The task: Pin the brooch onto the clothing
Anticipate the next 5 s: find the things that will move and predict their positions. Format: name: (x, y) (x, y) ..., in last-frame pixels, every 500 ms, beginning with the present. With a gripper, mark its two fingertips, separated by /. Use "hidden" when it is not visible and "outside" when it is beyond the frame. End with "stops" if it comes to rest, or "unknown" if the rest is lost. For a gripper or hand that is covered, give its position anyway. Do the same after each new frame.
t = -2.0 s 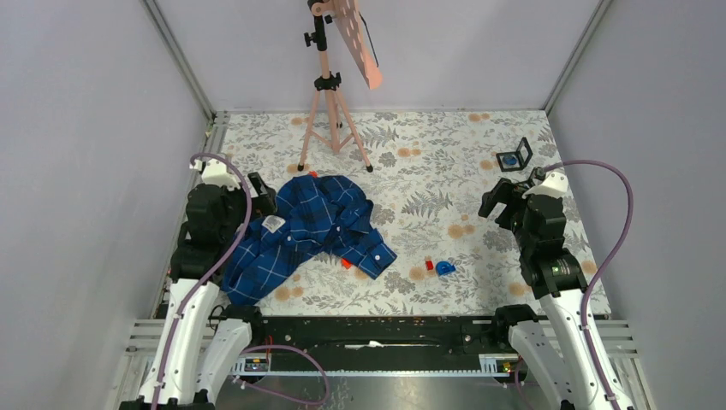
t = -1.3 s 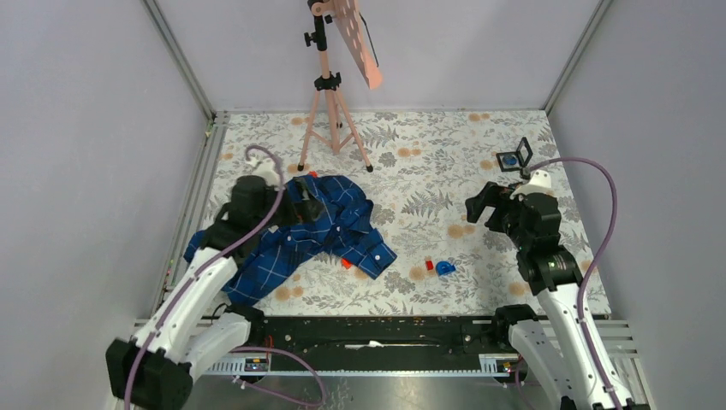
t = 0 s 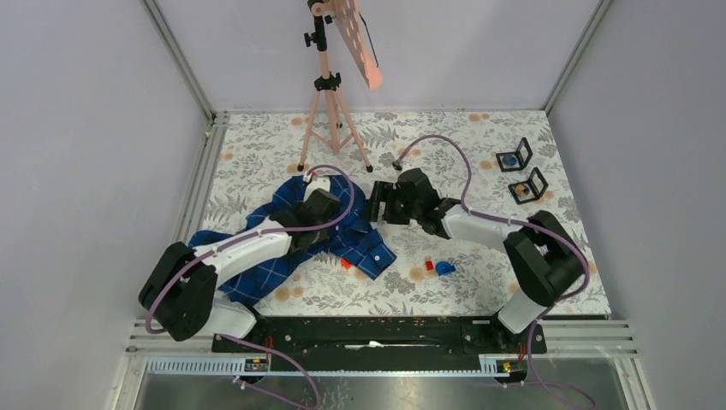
blue plaid shirt: (297, 236) (298, 234) (310, 230) (329, 230) (330, 232) (330, 232) (329, 232) (329, 227) (358, 165) (422, 218) (427, 224)
long red block: (348, 261) (348, 261) (348, 261) (348, 261) (348, 261) (348, 261) (348, 261) (347, 259) (347, 259) (354, 251) (361, 251)
robot's left gripper: (316, 227)/(316, 227) (308, 217)/(308, 217) (319, 195)/(319, 195) (320, 203)/(330, 204) (336, 203)/(363, 210) (315, 247)/(343, 250) (316, 259)/(340, 261) (323, 245)/(323, 245) (296, 131)/(296, 131) (306, 174)/(326, 177) (334, 239)/(349, 237)
robot's right gripper: (362, 215)/(383, 217) (359, 202)/(361, 202) (385, 180)/(385, 180) (382, 198)/(403, 196) (407, 226)/(438, 224) (377, 256)/(398, 248) (372, 243)/(395, 235) (387, 232)/(387, 232) (432, 134)/(433, 134) (484, 164)/(484, 164) (491, 175)/(491, 175)

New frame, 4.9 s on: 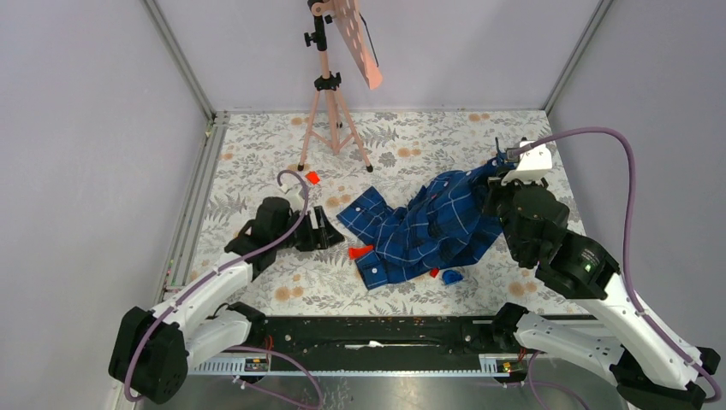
blue plaid shirt: (427, 224) (431, 225) (434, 224) (435, 224) (432, 223) (412, 207) (387, 130) (373, 130) (377, 151) (383, 172) (380, 207)
robot's left gripper: (327, 239)/(344, 237) (370, 237)/(378, 235) (377, 233)/(385, 230) (373, 235)/(383, 232) (386, 234)/(387, 234) (333, 166)/(333, 166) (219, 70)/(219, 70) (188, 45)/(188, 45) (237, 91)/(237, 91) (217, 69)/(217, 69) (273, 219)/(273, 219)
robot's right gripper: (490, 175)/(490, 175) (492, 175)/(492, 175) (495, 177)/(495, 177) (495, 177)/(495, 177) (495, 178)/(495, 178) (482, 163)/(482, 163) (538, 59)/(538, 59) (537, 39)/(538, 39) (482, 80)/(483, 80) (505, 47)/(505, 47) (471, 215)/(471, 215)

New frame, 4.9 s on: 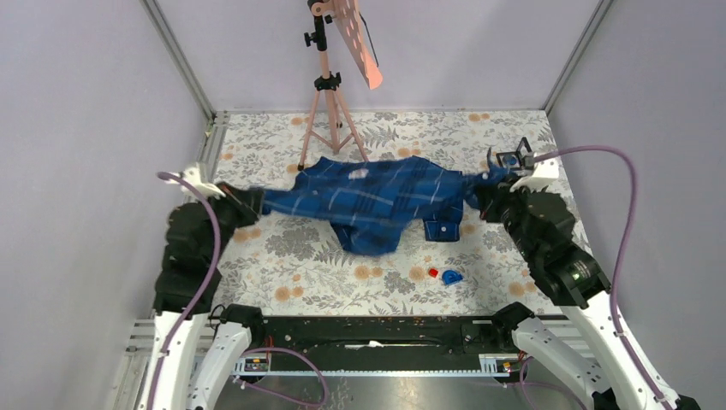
blue plaid shirt: (381, 197) (379, 231) (376, 250) (373, 257) (373, 257) (373, 257) (372, 257) (357, 232) stops
robot's left gripper: (262, 189)/(262, 189) (276, 248)/(276, 248) (264, 268)/(289, 254) (287, 194)/(312, 181) (294, 185)/(318, 174) (298, 182)/(315, 175) (307, 182)/(307, 182) (272, 171)/(272, 171) (263, 171)/(265, 169) (265, 172)/(286, 158) (303, 187)/(324, 176)
robot's right gripper: (479, 186)/(479, 186) (465, 266)/(465, 266) (451, 290)/(484, 299) (431, 214)/(462, 223) (449, 172)/(476, 185) (448, 160)/(470, 172) (451, 163)/(452, 163) (451, 124)/(451, 124) (439, 114)/(442, 117) (438, 116)/(456, 129) (428, 147)/(445, 156)

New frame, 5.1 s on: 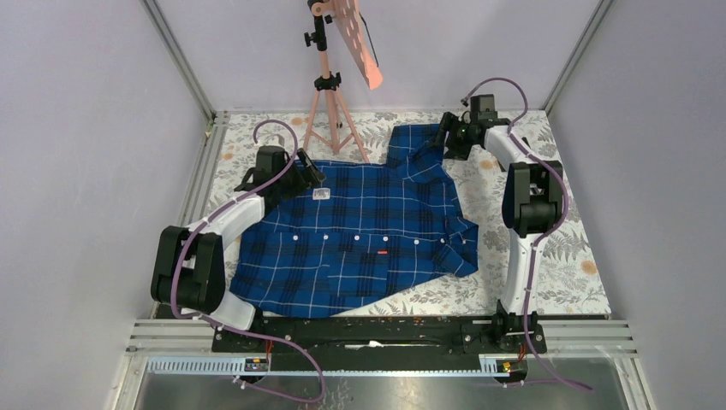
robot's left gripper: (305, 187)/(325, 176) (307, 186)/(324, 173) (294, 193)/(309, 177) (290, 197)/(305, 181) (306, 186)/(326, 175) (306, 199)/(327, 191) (293, 184)/(318, 182) (285, 185)/(311, 183) (275, 187)/(301, 182) stops
robot's right gripper: (427, 147)/(444, 156) (426, 154)/(434, 159) (437, 169)/(438, 169) (446, 164)/(463, 177) (452, 193)/(473, 205) (438, 240)/(463, 245) (448, 263)/(455, 265) (441, 220)/(472, 227) (482, 199)/(508, 210) (507, 185)/(521, 200) (519, 182)/(528, 196)

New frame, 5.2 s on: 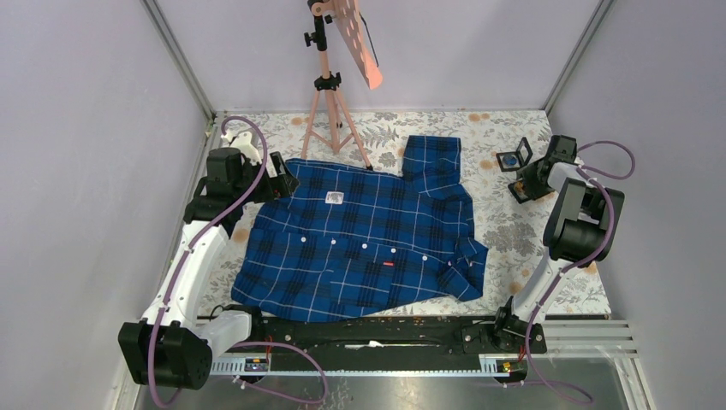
round orange brooch with white back: (521, 189) (521, 189) (520, 188) (518, 185) (518, 181) (523, 173) (525, 163) (440, 187) (391, 202) (374, 207) (371, 206)
robot's left gripper: (270, 186)/(297, 181) (271, 186)/(297, 181) (271, 186)/(298, 182) (271, 186)/(298, 182) (271, 186)/(298, 181) (271, 186)/(297, 181) (273, 184)/(299, 180) (324, 206)/(342, 205) (352, 210)/(358, 212) (366, 214)/(367, 215) (369, 211)/(369, 211)
robot's right gripper: (520, 179)/(527, 193) (520, 180)/(527, 193) (521, 185)/(526, 195) (522, 185)/(525, 192) (522, 184)/(523, 186) (526, 177)/(526, 177) (533, 161)/(533, 161) (449, 182)/(449, 182) (390, 203)/(390, 203) (383, 203)/(383, 203) (382, 203)/(382, 202)

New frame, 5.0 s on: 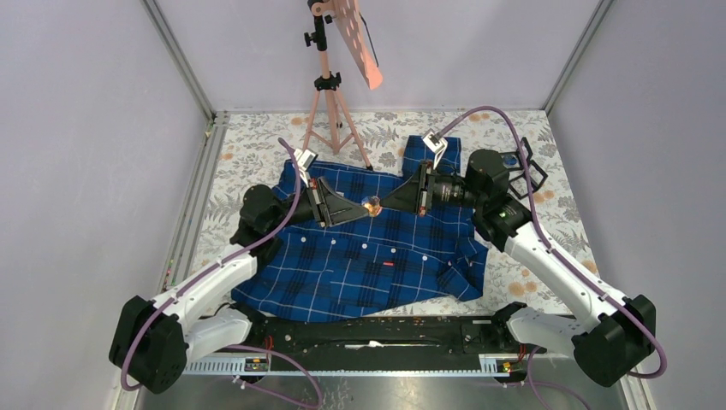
robot's left gripper: (369, 210)/(369, 210) (361, 212)/(361, 212) (356, 218)/(356, 218) (364, 222)/(364, 222) (361, 220)/(373, 229) (337, 203)/(364, 216) (362, 196)/(367, 200) (366, 198)/(366, 199) stops
robot's right gripper: (381, 202)/(381, 202) (386, 185)/(400, 188) (367, 205)/(381, 211) (363, 211)/(373, 216) (366, 214)/(366, 214) (378, 204)/(378, 204) (382, 187)/(382, 187) (377, 192)/(377, 192) (373, 196)/(374, 193) (370, 197)/(370, 196) (367, 196)/(368, 196)

